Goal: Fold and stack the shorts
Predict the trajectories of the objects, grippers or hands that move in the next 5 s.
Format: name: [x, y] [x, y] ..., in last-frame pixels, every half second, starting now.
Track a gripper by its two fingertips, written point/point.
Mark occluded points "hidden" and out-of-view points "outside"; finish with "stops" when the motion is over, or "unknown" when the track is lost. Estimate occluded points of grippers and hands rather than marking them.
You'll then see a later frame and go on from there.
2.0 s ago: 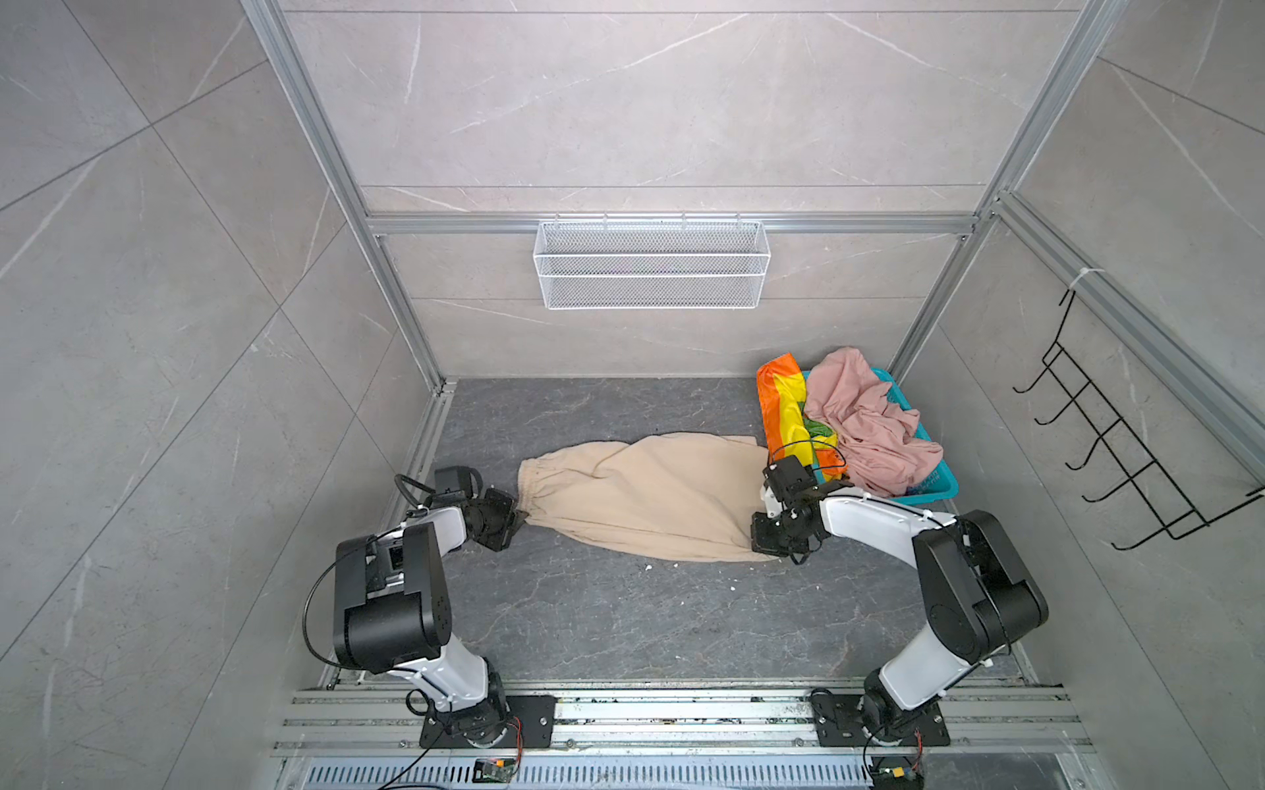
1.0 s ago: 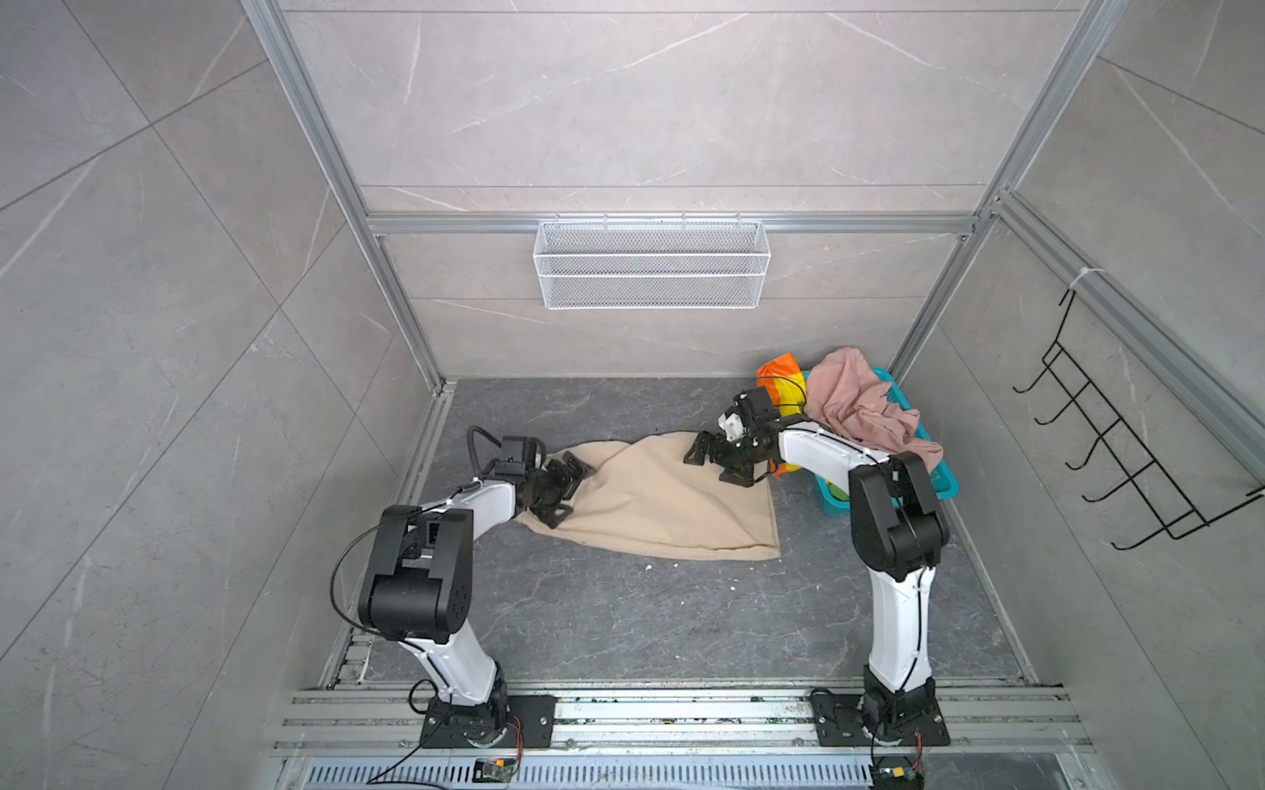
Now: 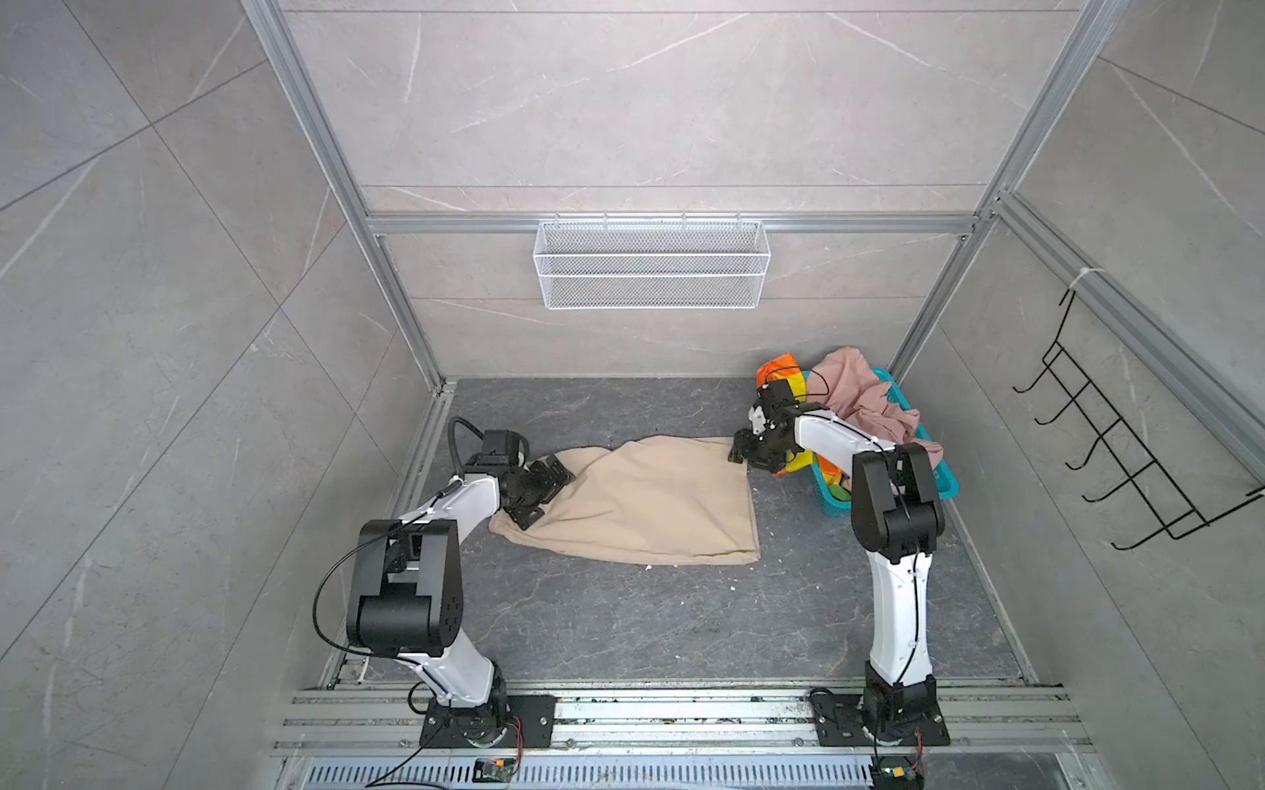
robot's left gripper: [544, 511]/[573, 478] [544, 515]/[574, 483] [544, 517]/[574, 485] [530, 505]/[563, 474] [517, 491]/[546, 457] [497, 509]/[528, 475] [481, 514]/[517, 487] [500, 520]/[521, 503] [514, 509]/[515, 508] [509, 499]/[510, 498] [496, 492]/[498, 491]
robot's right gripper: [729, 459]/[753, 465] [739, 454]/[741, 454] [735, 407]/[737, 408] [723, 437]/[745, 442] [688, 490]/[727, 494] [710, 535]/[750, 543] [711, 512]/[751, 519] [722, 519]/[761, 529] [720, 518]/[757, 529] [724, 516]/[761, 528] [720, 488]/[758, 501]

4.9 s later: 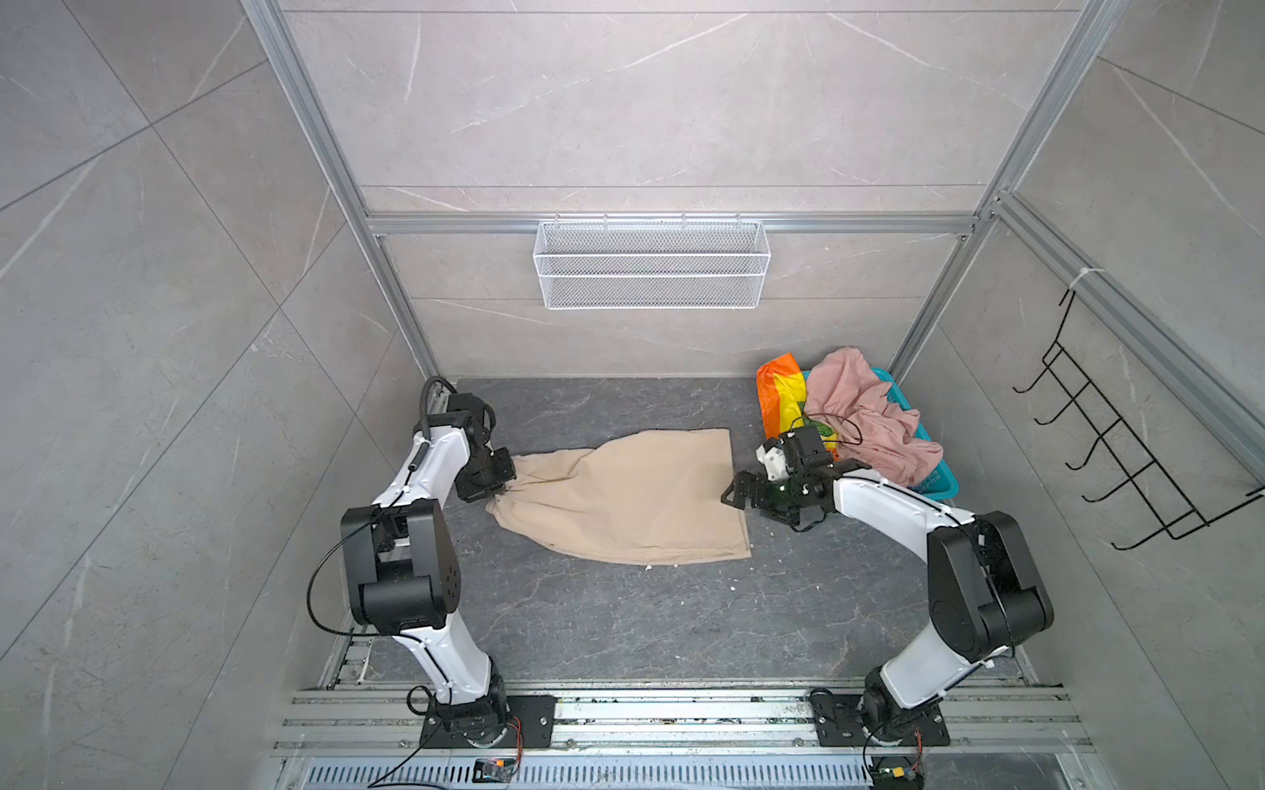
beige shorts: [630, 498] [613, 494] [615, 495] [617, 495] [619, 495] [621, 494] [623, 494] [623, 494] [623, 494] [623, 494] [593, 486]
robot's left gripper: [501, 492]/[502, 491] [489, 465]/[490, 465] [496, 465]/[497, 465] [502, 472]/[503, 471] [508, 477]/[509, 476] [507, 470]/[509, 470] [510, 467]/[511, 467] [508, 468]/[509, 467] [507, 468]/[509, 468] [506, 468]/[507, 467] [487, 448]/[488, 448]
robot's right gripper: [722, 500]/[760, 513] [670, 465]/[707, 478] [610, 440]/[644, 460] [555, 428]/[584, 449] [573, 428]/[603, 449] [592, 407]/[628, 426] [570, 528]/[612, 539] [565, 551]/[607, 561] [566, 516]/[608, 527] [574, 544]/[616, 554] [646, 478]/[687, 491]

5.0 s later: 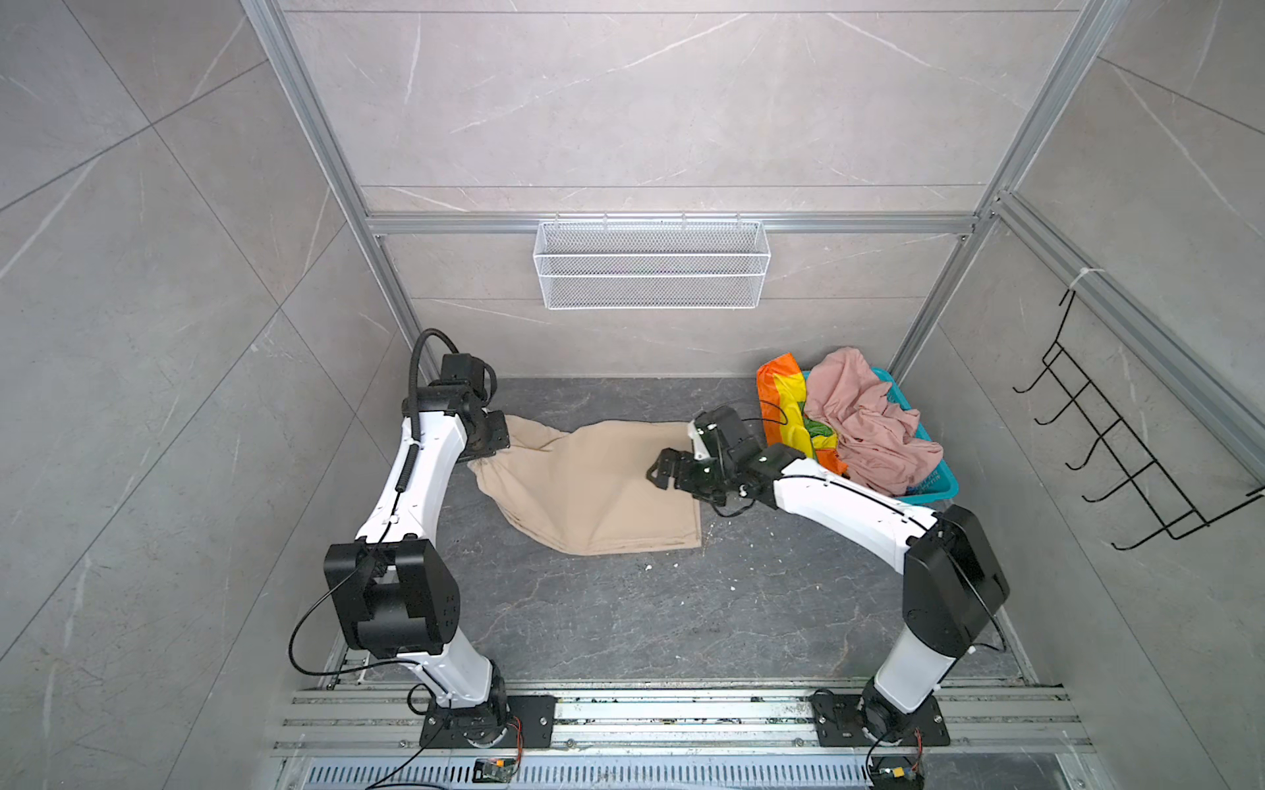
beige shorts: [593, 486] [611, 486] [632, 490] [635, 490] [635, 490] [635, 490] [635, 490] [633, 487] [563, 470] [514, 456] [501, 454]
robot's left gripper: [487, 448]/[488, 448] [535, 426]/[537, 426] [614, 439]/[617, 440] [626, 432]/[668, 432] [592, 489]/[622, 460] [592, 532]/[618, 499] [552, 456]/[585, 435] [579, 502]/[591, 494] [520, 461]/[520, 460] [461, 445]/[462, 445] [426, 455]/[457, 448]
robot's right gripper: [646, 478]/[687, 491] [665, 515]/[708, 525] [658, 516]/[699, 528] [662, 522]/[702, 535] [656, 467]/[694, 484] [630, 499]/[667, 516] [670, 468]/[709, 482] [712, 486]/[752, 503] [720, 485]/[759, 502] [719, 489]/[758, 505] [765, 432]/[804, 455]

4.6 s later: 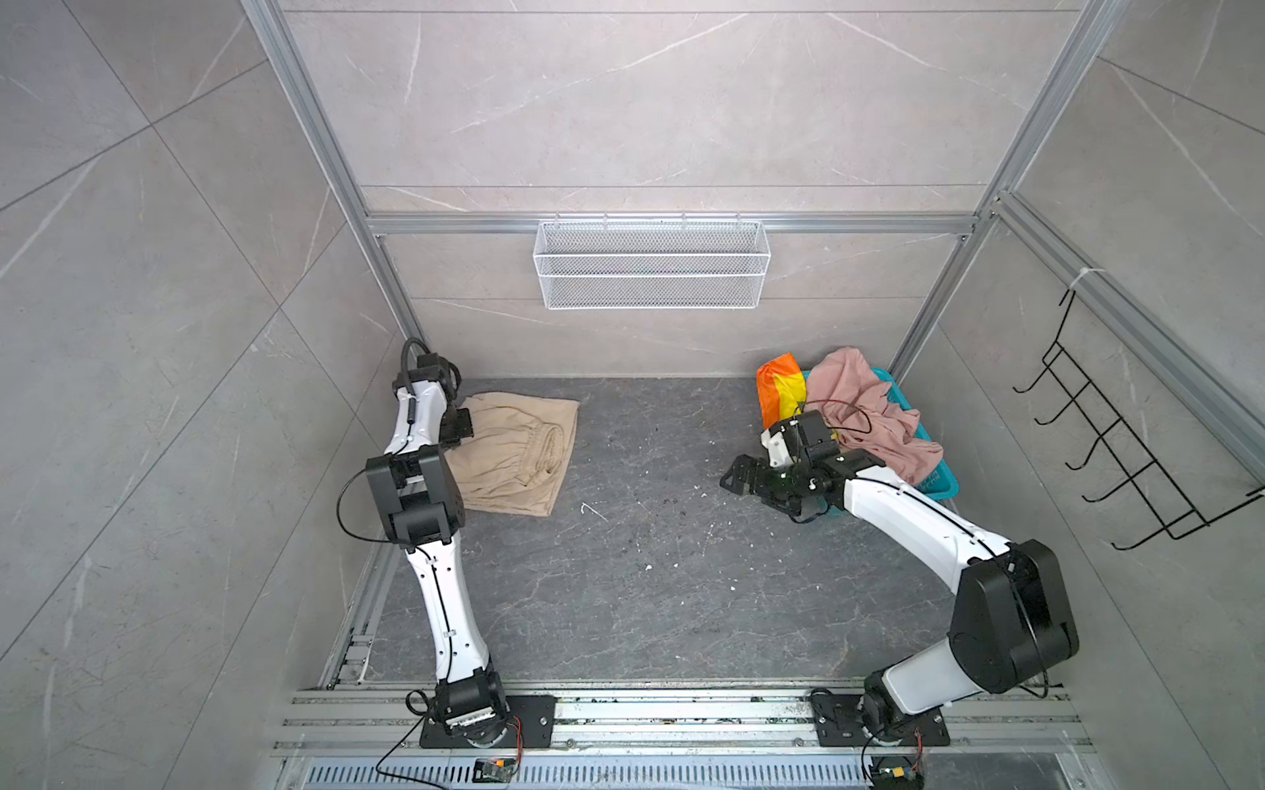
rainbow striped shorts: [800, 425] [800, 425] [800, 425] [800, 425] [800, 425] [800, 425] [806, 422] [822, 410] [833, 386] [845, 356] [854, 333]
robot's left gripper: [452, 447]/[453, 447] [422, 453]/[466, 443] [576, 373]/[621, 391] [658, 391]/[697, 418] [653, 411]/[694, 435] [648, 422]/[692, 444] [649, 429]/[694, 449] stops
robot's right gripper: [722, 483]/[761, 499] [786, 419]/[824, 445] [838, 415]/[874, 447] [821, 448]/[839, 464] [830, 444]/[831, 446] [825, 452]/[846, 467] [830, 428]/[832, 429] [866, 316]/[867, 317] [885, 248]/[886, 249] [914, 192]/[915, 193] [970, 117]/[969, 118]

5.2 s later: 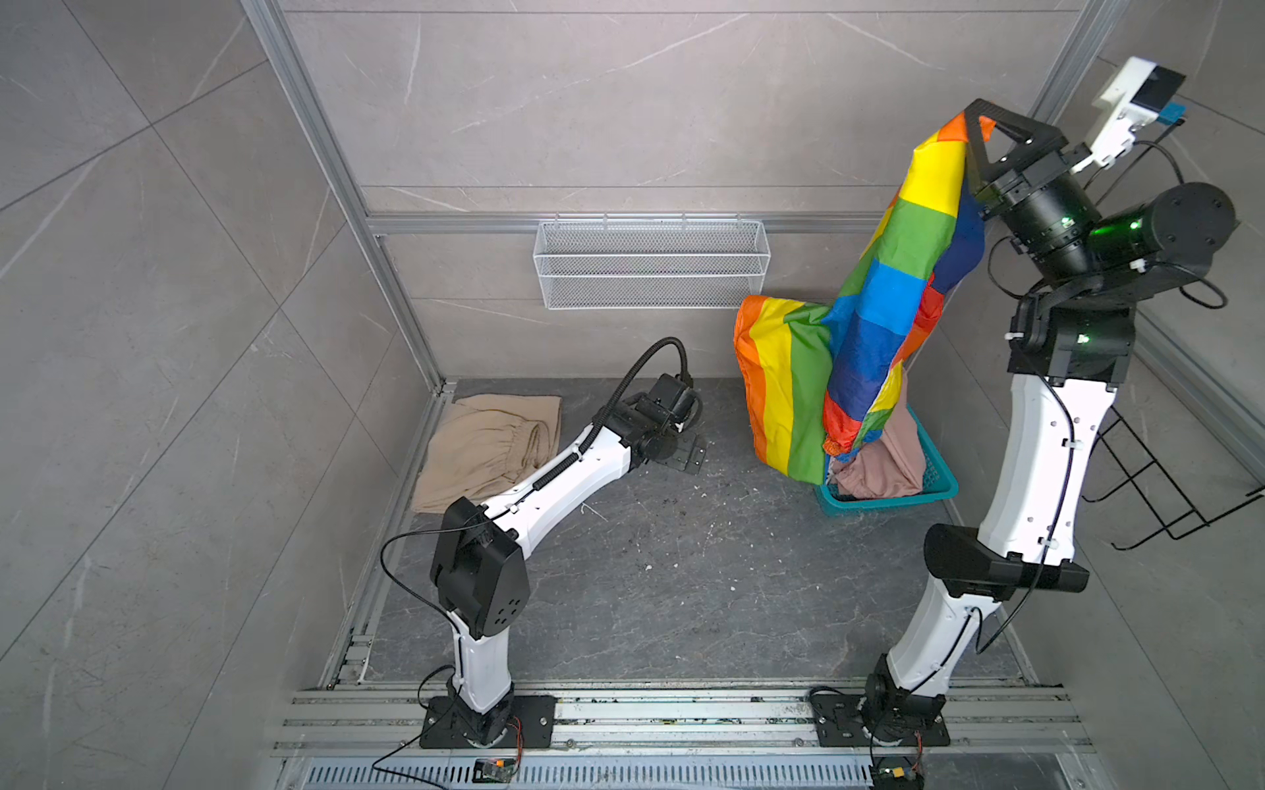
rainbow striped shorts: [856, 326] [748, 384] [673, 431] [646, 462] [644, 459] [655, 458] [702, 468] [712, 475] [713, 448] stops
robot's left gripper: [649, 437]/[696, 453] [596, 448]/[643, 442] [570, 463]/[614, 448] [561, 487]/[597, 461] [559, 505]/[588, 472] [588, 516]/[618, 484] [660, 522]/[691, 493] [660, 533]/[692, 506] [644, 455]/[677, 435] [634, 458]/[674, 441] [715, 553]/[744, 519]
robot's right gripper: [964, 108]/[963, 109] [727, 173]/[726, 174] [673, 287]/[679, 294] [664, 430]/[709, 428] [640, 525]/[681, 509] [681, 453]/[683, 453] [740, 409]/[742, 410] [753, 381]/[755, 382] [777, 448]/[779, 449] [776, 523]/[778, 524] [777, 473]/[779, 474]

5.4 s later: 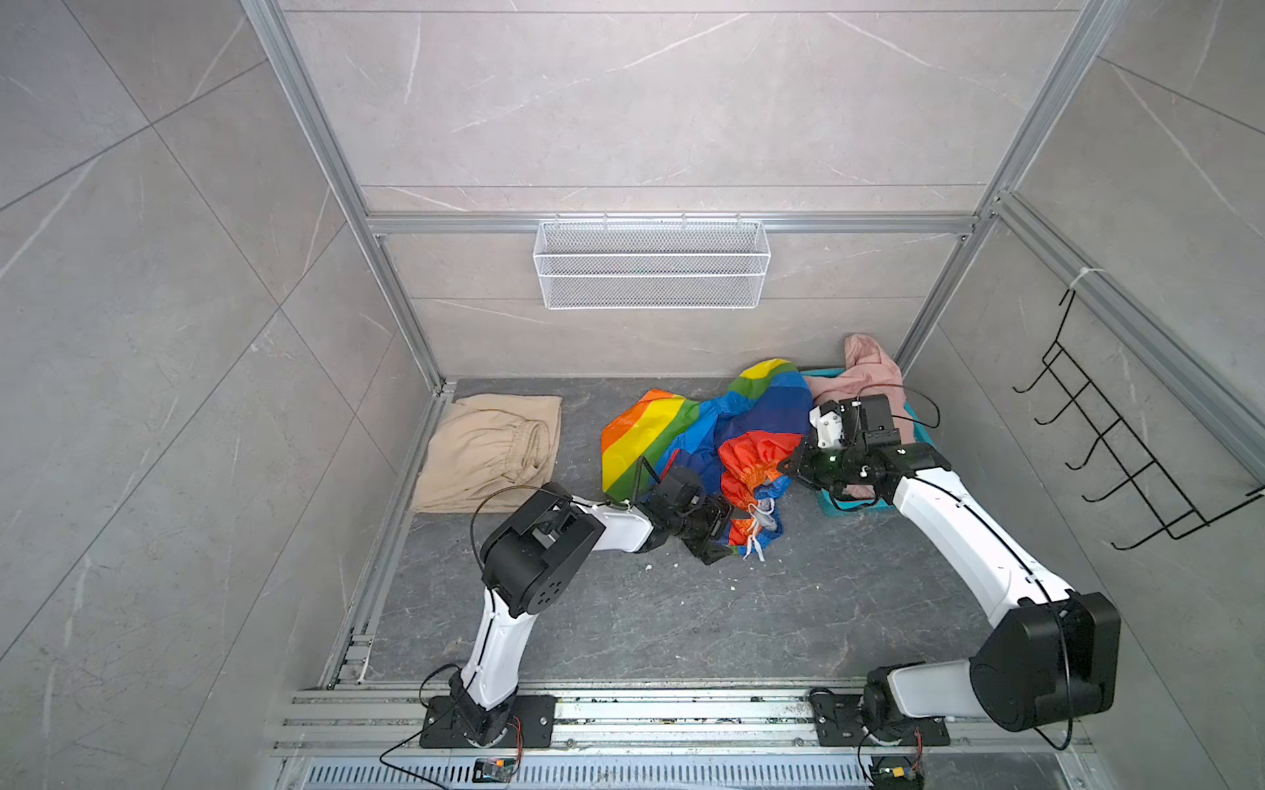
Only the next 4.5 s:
rainbow striped shorts: [714, 454] [705, 443] [704, 450] [708, 470] [704, 478] [704, 478] [698, 480] [672, 490] [679, 494] [684, 504]
robot's left gripper: [733, 550]/[749, 517] [703, 539]/[712, 522] [621, 478]/[630, 461] [607, 447]/[628, 426] [599, 531]/[628, 511] [605, 524]/[624, 510] [596, 491]/[597, 490] [564, 426]/[565, 426] [553, 452]/[554, 451] [571, 434]/[572, 434]
robot's right gripper: [778, 467]/[780, 468] [776, 462]/[777, 463] [772, 539]/[774, 540] [716, 571]/[742, 580] [717, 464]/[761, 473] [719, 478]/[761, 485] [721, 533]/[764, 539] [683, 550]/[729, 553] [699, 478]/[742, 485] [696, 564]/[741, 567]

